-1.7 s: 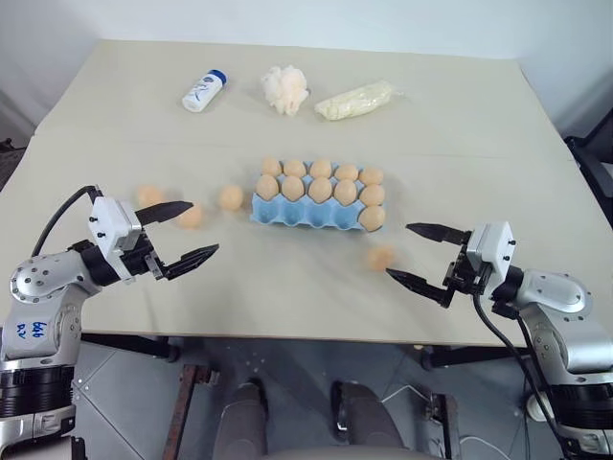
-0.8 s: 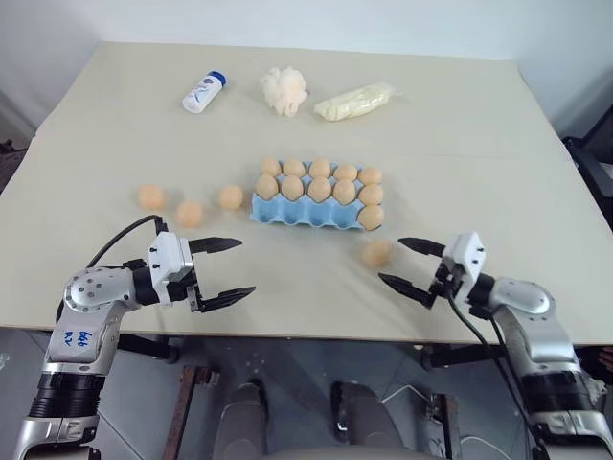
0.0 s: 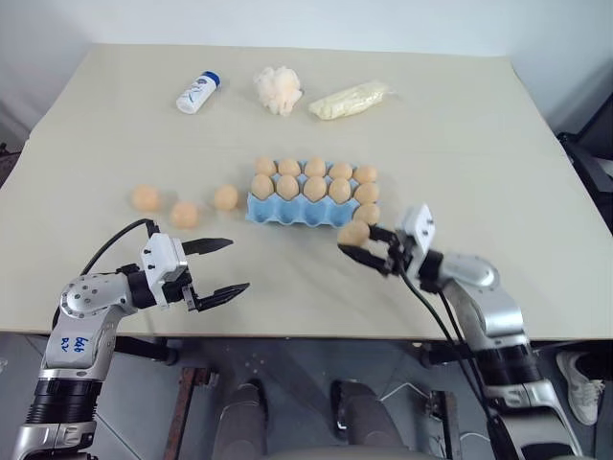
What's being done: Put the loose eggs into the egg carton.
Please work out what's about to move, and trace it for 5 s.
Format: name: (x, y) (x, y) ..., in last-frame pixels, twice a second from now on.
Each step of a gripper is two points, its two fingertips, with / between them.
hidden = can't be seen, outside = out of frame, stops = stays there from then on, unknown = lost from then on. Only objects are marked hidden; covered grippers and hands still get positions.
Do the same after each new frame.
brown egg: (353, 235) (344, 222) (338, 214) (337, 214) (336, 214) (337, 214) (337, 214) (338, 214) (344, 214) stops
brown egg: (184, 216) (184, 216) (184, 216) (183, 216) (183, 215) (207, 218) (232, 222) (234, 222) (240, 221) (242, 221) (263, 214)
left gripper: (234, 241)/(250, 284) (213, 241)/(234, 279) (196, 233)/(222, 264) (182, 214)/(214, 235) (174, 200)/(211, 212) (241, 198)/(269, 216) (308, 195)/(328, 220) (283, 185)/(306, 211) (220, 196)/(252, 220) (235, 204)/(259, 222) (265, 200)/(283, 217)
right gripper: (365, 228)/(337, 245) (358, 218)/(338, 251) (354, 216)/(338, 258) (353, 224)/(338, 267) (352, 229)/(337, 273) (365, 230)/(347, 272) (378, 232)/(356, 271) (381, 233)/(357, 273) (373, 232)/(351, 272) stops

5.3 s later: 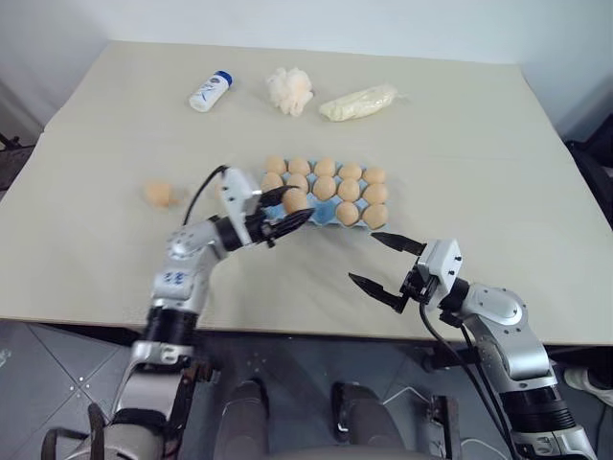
brown egg: (347, 214) (345, 214) (341, 213) (338, 213) (336, 213) (337, 213) (344, 214) (341, 213) (341, 213) (339, 213) (333, 212)
brown egg: (295, 202) (317, 201) (315, 212) (314, 212) (311, 212) (312, 212) (318, 212) (316, 212) (316, 212) (314, 212) (308, 212)
brown egg: (226, 191) (233, 208) hidden (220, 200) (216, 193) (219, 192) (233, 176) (294, 200) (288, 208) (287, 208) (281, 208)
brown egg: (158, 195) (153, 195) (147, 197) (146, 198) (144, 198) (146, 199) (152, 197) (148, 196) (151, 197) (147, 198) (139, 200)
left gripper: (298, 187)/(315, 209) (320, 186)/(336, 209) (272, 153)/(299, 191) (164, 213)/(201, 235) (188, 189)/(223, 207) (220, 170)/(250, 183) (249, 151)/(267, 165) (311, 177)/(328, 195) (243, 159)/(272, 191) (99, 247)/(146, 257) (99, 216)/(144, 215)
right gripper: (370, 233)/(348, 273) (383, 232)/(357, 271) (374, 223)/(350, 264) (352, 218)/(332, 262) (350, 218)/(331, 262) (354, 220)/(334, 263) (359, 219)/(337, 260) (364, 217)/(340, 258) (364, 216)/(339, 257) (354, 206)/(331, 250) (353, 214)/(332, 258)

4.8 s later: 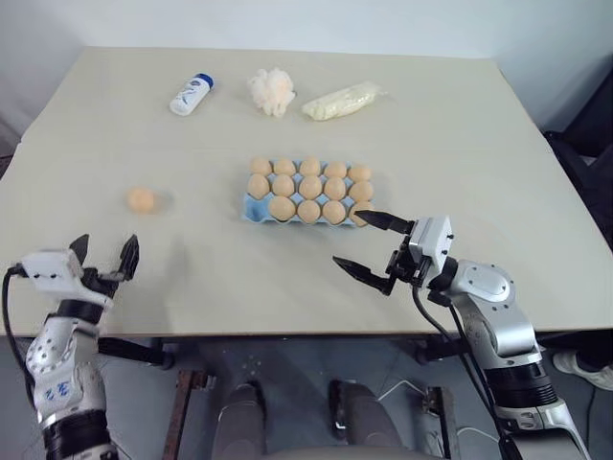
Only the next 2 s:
brown egg: (141, 200) (137, 200) (148, 198) (222, 201) (253, 205)
left gripper: (88, 234)/(135, 234) (116, 190)/(158, 187) (147, 184)/(170, 185) (223, 176)/(246, 193) (244, 171)/(271, 198)
right gripper: (353, 212)/(332, 256) (353, 218)/(332, 262) (357, 224)/(334, 266) stops

